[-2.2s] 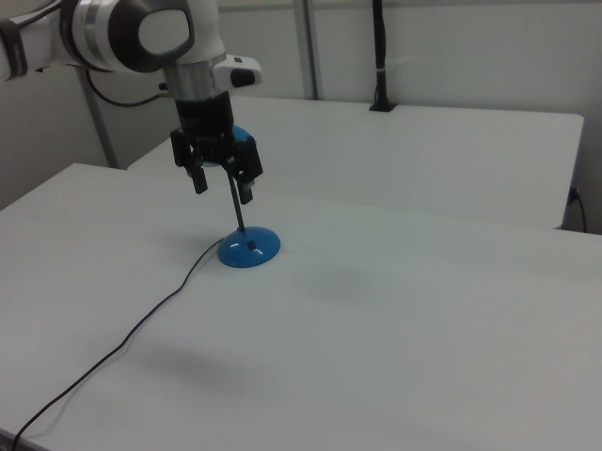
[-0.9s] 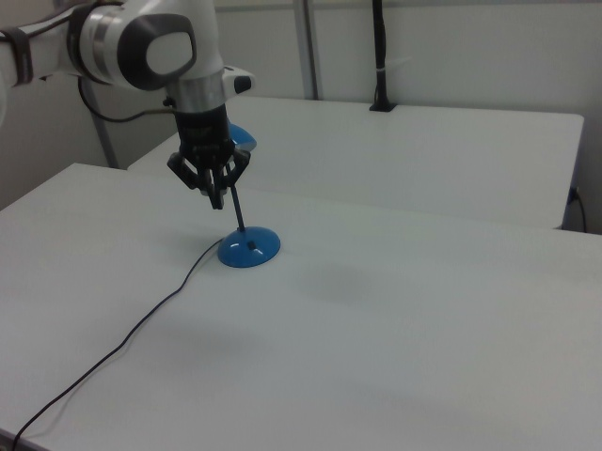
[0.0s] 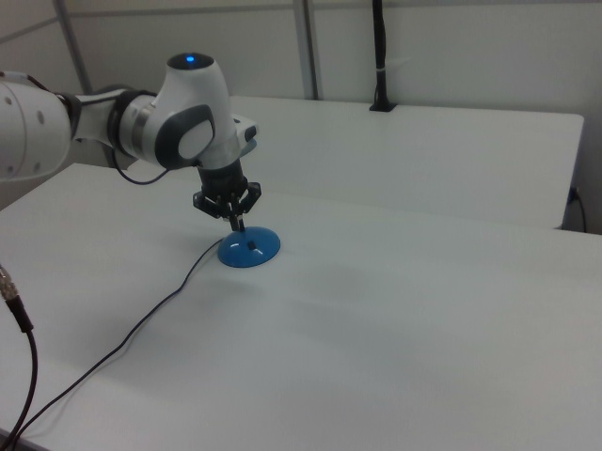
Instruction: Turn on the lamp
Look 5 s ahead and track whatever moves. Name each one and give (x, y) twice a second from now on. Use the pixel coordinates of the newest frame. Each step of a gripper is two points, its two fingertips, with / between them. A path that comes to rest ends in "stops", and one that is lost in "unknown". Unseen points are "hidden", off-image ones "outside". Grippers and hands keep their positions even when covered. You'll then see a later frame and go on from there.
gripper: (238, 228)/(237, 228) (248, 238)/(248, 238) (254, 244)/(254, 244) (263, 246)/(263, 246) (265, 248)/(265, 248) (264, 251)/(264, 251) (261, 246)/(261, 246) (251, 239)/(250, 239) (254, 240)/(254, 241) stops

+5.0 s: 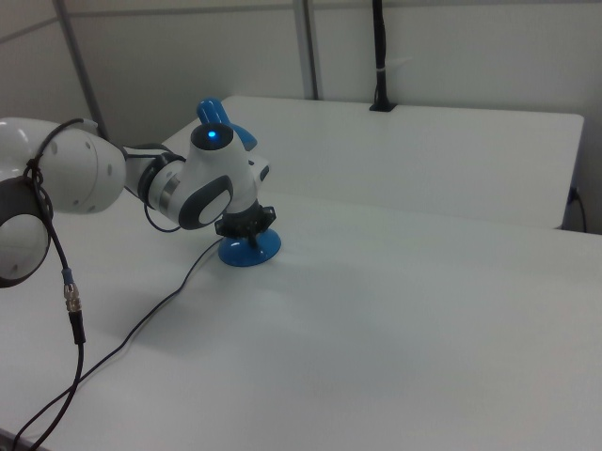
gripper: (255, 242)/(255, 242) (253, 242)/(252, 242) (252, 242)/(252, 242) (250, 239)/(250, 239) (249, 238)/(249, 238) (249, 238)/(248, 238) (246, 232)/(246, 233) (246, 232)/(246, 232) (240, 225)/(239, 225) (232, 216)/(231, 216) (235, 204)/(211, 196)

